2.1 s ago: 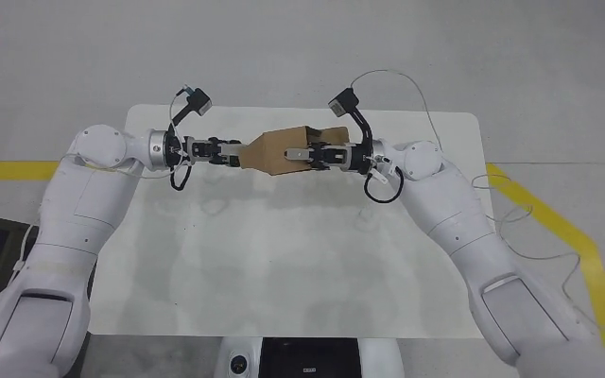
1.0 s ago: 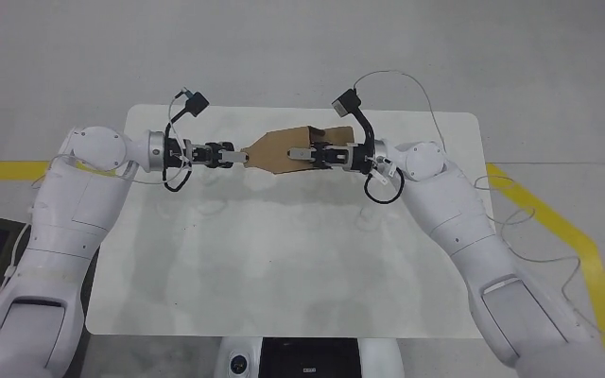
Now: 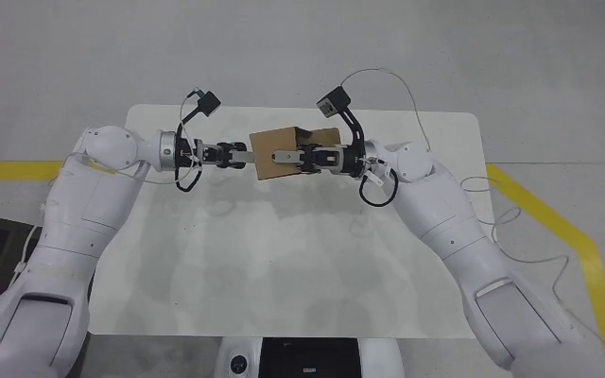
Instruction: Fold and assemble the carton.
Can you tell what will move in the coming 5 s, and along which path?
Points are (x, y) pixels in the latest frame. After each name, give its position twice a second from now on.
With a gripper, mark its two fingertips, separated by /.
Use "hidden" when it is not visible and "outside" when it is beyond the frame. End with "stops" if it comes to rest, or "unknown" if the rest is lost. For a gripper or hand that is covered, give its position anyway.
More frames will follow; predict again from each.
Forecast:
brown cardboard carton: (287, 152) (288, 153) (297, 171) (303, 184) stops
robot's left gripper: (247, 155)/(257, 158) (254, 155)/(264, 158) (241, 148)/(253, 157) (236, 144)/(253, 174) (245, 160)/(257, 206) (259, 159)/(269, 207) (260, 154)/(271, 203) (260, 154)/(271, 204) (263, 154)/(277, 204) (275, 158)/(286, 209) (282, 161)/(291, 212)
robot's right gripper: (272, 156)/(272, 156) (271, 156)/(271, 156) (285, 172)/(285, 172) (290, 184)/(290, 184) (299, 177)/(303, 187) (323, 169)/(321, 177) (329, 167)/(326, 170) (319, 166)/(319, 166) (323, 180)/(323, 180) (327, 206)/(327, 206) (321, 204)/(322, 204)

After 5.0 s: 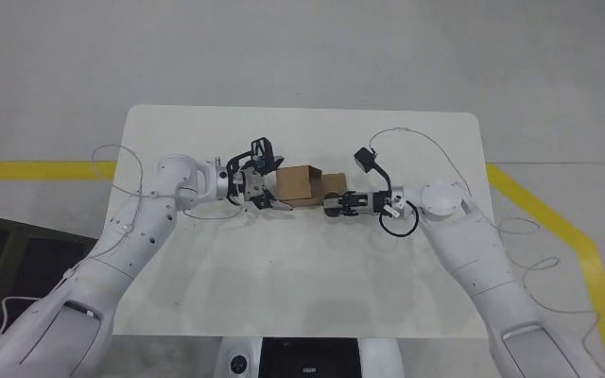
brown cardboard carton: (306, 187) (305, 192) (305, 197) (304, 197) (304, 195) (303, 193) (301, 196) stops
robot's right gripper: (321, 204)/(322, 204) (308, 204)/(308, 204) (298, 201)/(299, 201) (302, 196)/(303, 196) (321, 193)/(321, 193) (318, 189)/(318, 189) (309, 202)/(309, 202) (296, 205)/(296, 205) (291, 205)/(291, 205) (309, 197)/(309, 197) (346, 193)/(347, 193)

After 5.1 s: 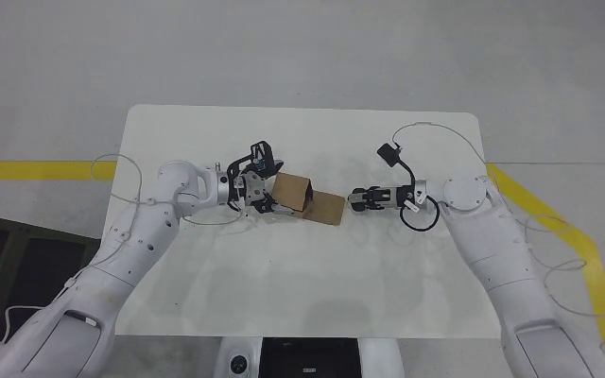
brown cardboard carton: (302, 198) (300, 197) (299, 196) (299, 195) (300, 195) (301, 195) (302, 195) (298, 193) (293, 195) stops
robot's right gripper: (347, 198)/(349, 199) (336, 210)/(341, 212) (328, 203)/(332, 205) (322, 192)/(324, 195) (322, 186)/(324, 189) (338, 198)/(343, 202) (326, 202)/(333, 206) (318, 192)/(324, 196) (308, 187)/(313, 192) (308, 189)/(311, 193) (305, 194)/(308, 198)

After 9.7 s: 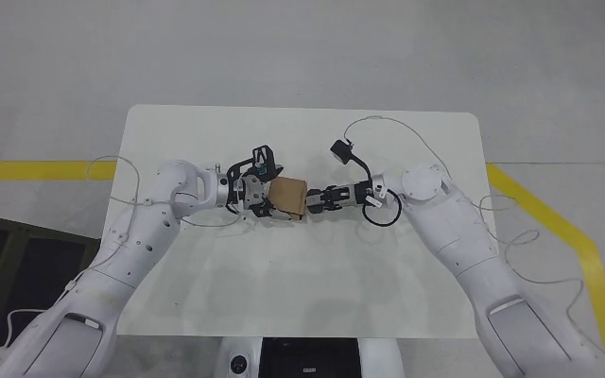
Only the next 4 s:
robot's left gripper: (281, 169)/(290, 221) (282, 170)/(290, 222) (277, 163)/(288, 211) (249, 135)/(266, 181) (212, 115)/(238, 161) (202, 104)/(231, 152) stops
robot's right gripper: (304, 202)/(304, 202) (301, 200)/(301, 200) (312, 191)/(312, 191) (334, 162)/(331, 159) (379, 140)/(391, 122) (401, 128)/(424, 108) stops

